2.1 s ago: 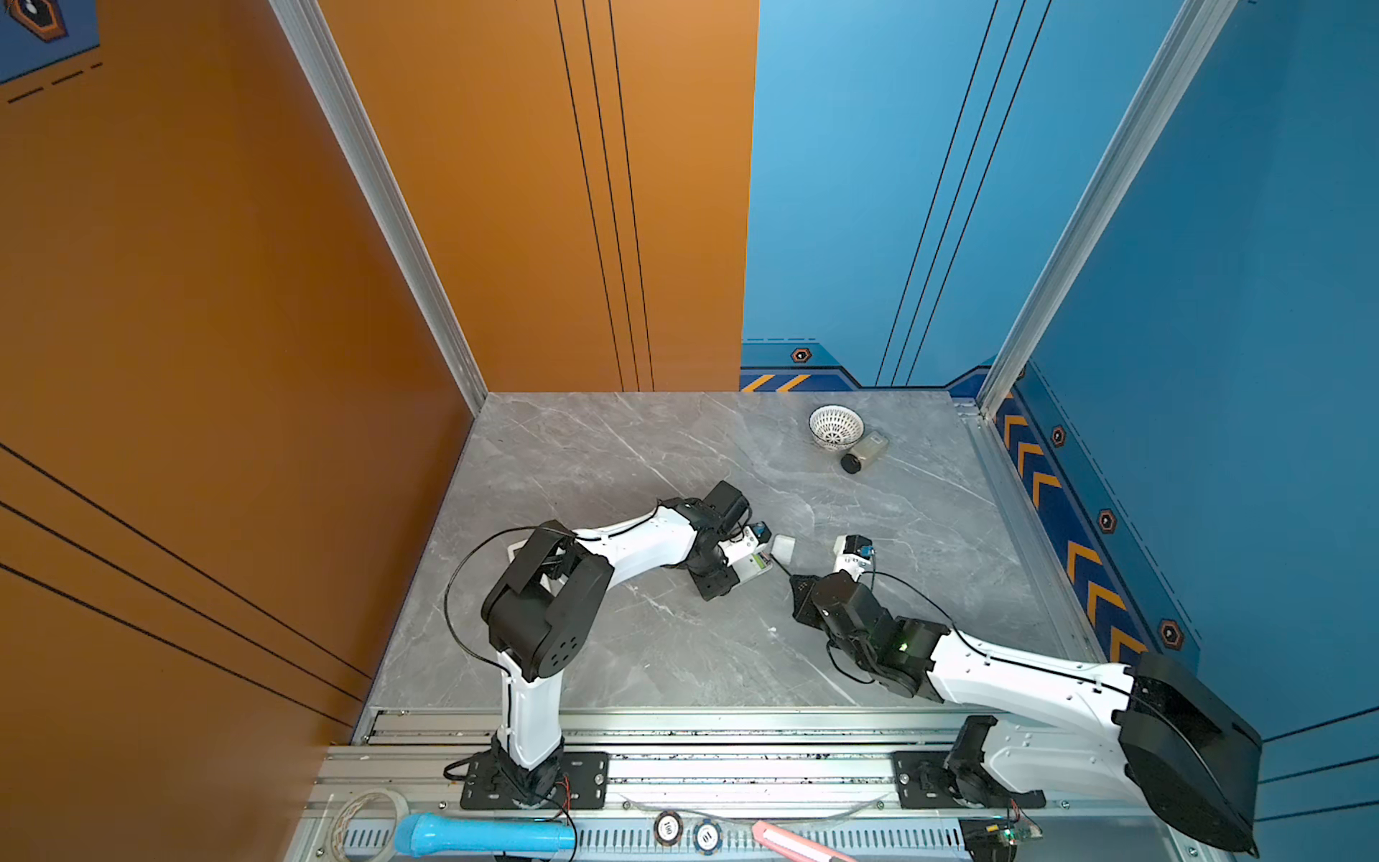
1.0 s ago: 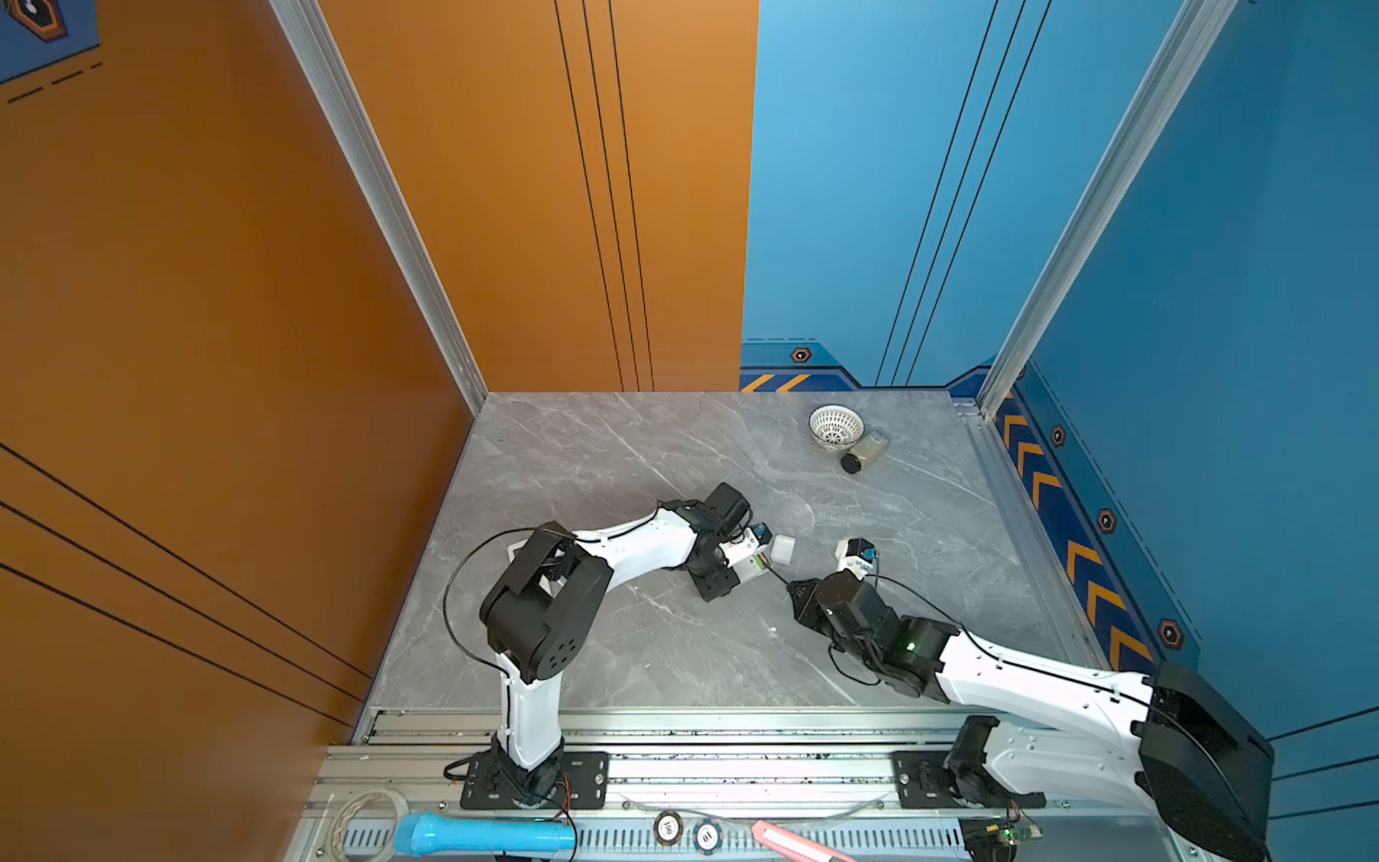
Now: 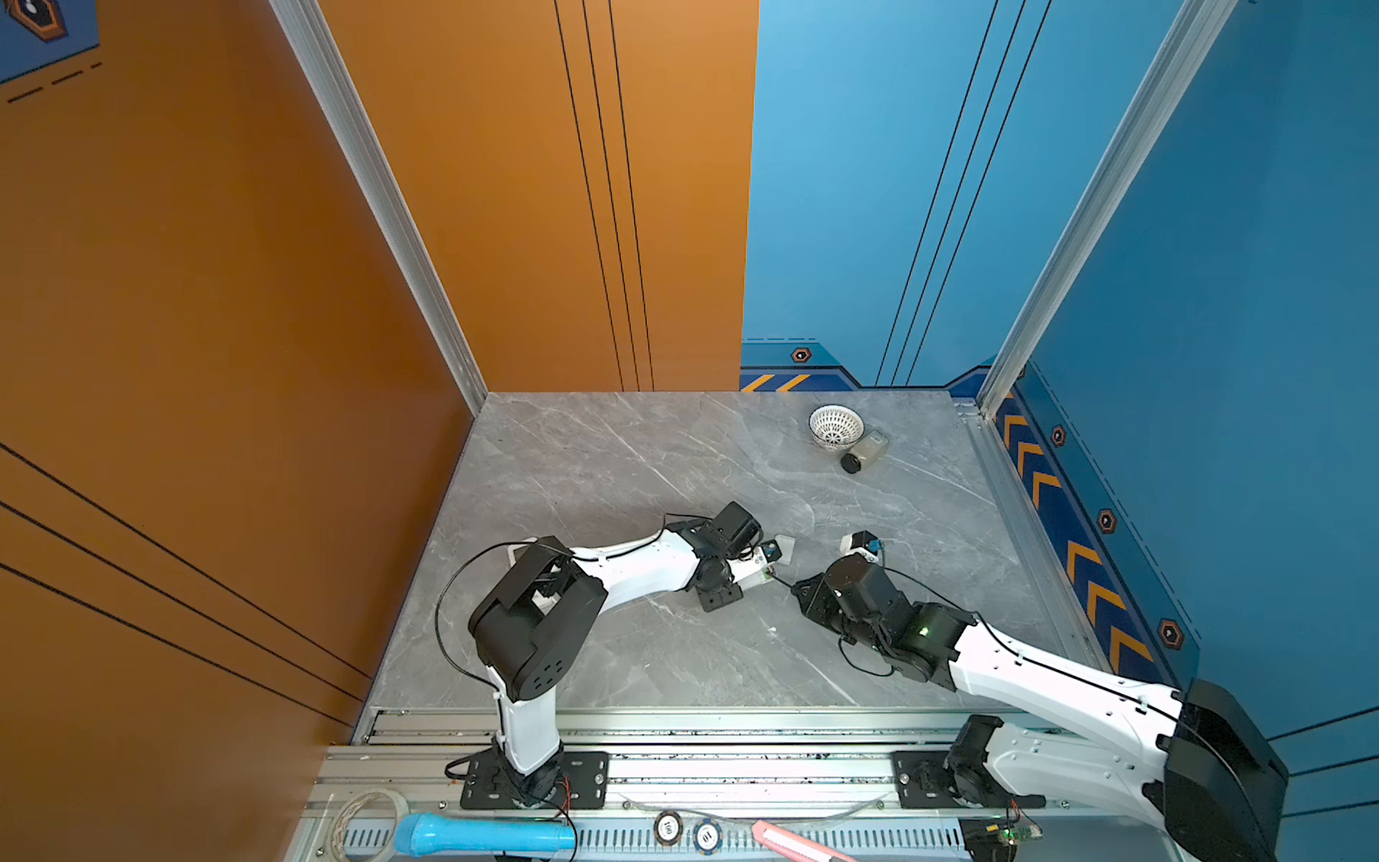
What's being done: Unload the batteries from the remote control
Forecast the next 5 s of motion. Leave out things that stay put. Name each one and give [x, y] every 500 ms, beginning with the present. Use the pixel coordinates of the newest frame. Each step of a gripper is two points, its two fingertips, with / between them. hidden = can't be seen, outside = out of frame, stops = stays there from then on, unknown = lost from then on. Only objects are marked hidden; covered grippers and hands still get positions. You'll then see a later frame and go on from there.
white remote control: [741, 580] [741, 580] [741, 580] [741, 578] [730, 565] stops
green battery: [763, 571] [763, 571] [763, 571] [763, 571] [752, 556] [747, 551] stops

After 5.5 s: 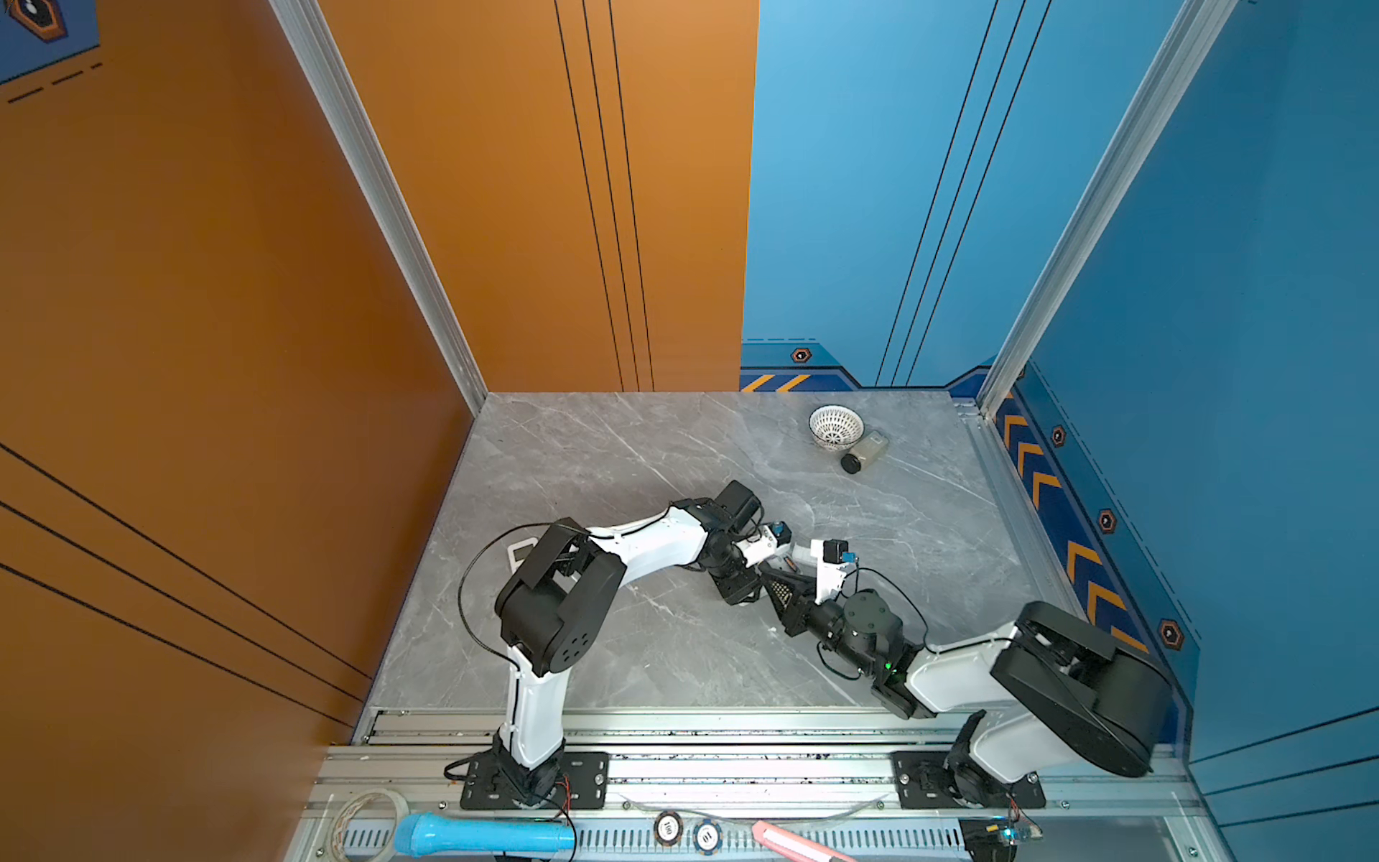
white remote control: [754, 575] [776, 590] [778, 588] stops
black screwdriver: [776, 580] [808, 586] [862, 580] [873, 562] [875, 566] [882, 571] [885, 573] [882, 573] [880, 577] [855, 606] [842, 612]
robot's left gripper: [743, 579]/[755, 601] [753, 585]/[764, 607] [739, 586]/[768, 622] [707, 499]/[750, 513] [716, 509]/[735, 513] [746, 554]/[756, 559] [770, 635]/[778, 641] [751, 581]/[762, 585] [741, 566]/[774, 574] [767, 567]/[813, 586] [775, 579]/[806, 595]
robot's right gripper: [763, 576]/[772, 574] [811, 594]/[821, 593] [864, 592]/[876, 596] [875, 564]/[888, 570] [867, 578]/[880, 584] [878, 581]/[891, 588] [883, 583]/[896, 590] [880, 581]/[893, 588] [880, 587]/[893, 593] [859, 614]/[872, 619] [844, 624]/[857, 628]

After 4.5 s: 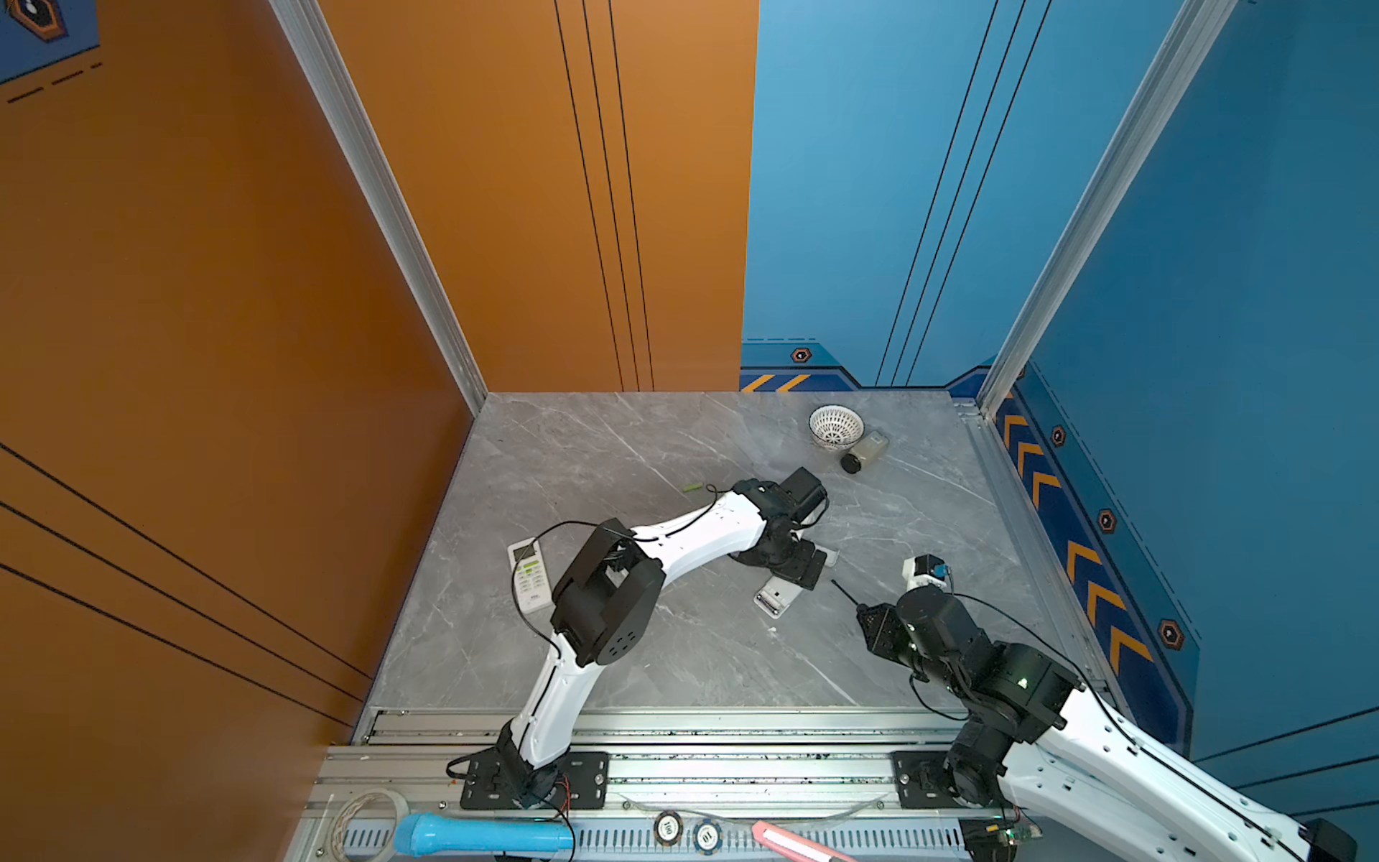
black screwdriver: [855, 606] [843, 612] [826, 615] [825, 621] [816, 635] stops
robot's right gripper: [860, 614]/[872, 619] [847, 624]/[860, 628] [818, 624]/[832, 625] [842, 644]/[856, 646] [823, 657]/[836, 657] [823, 646]/[836, 646] stops

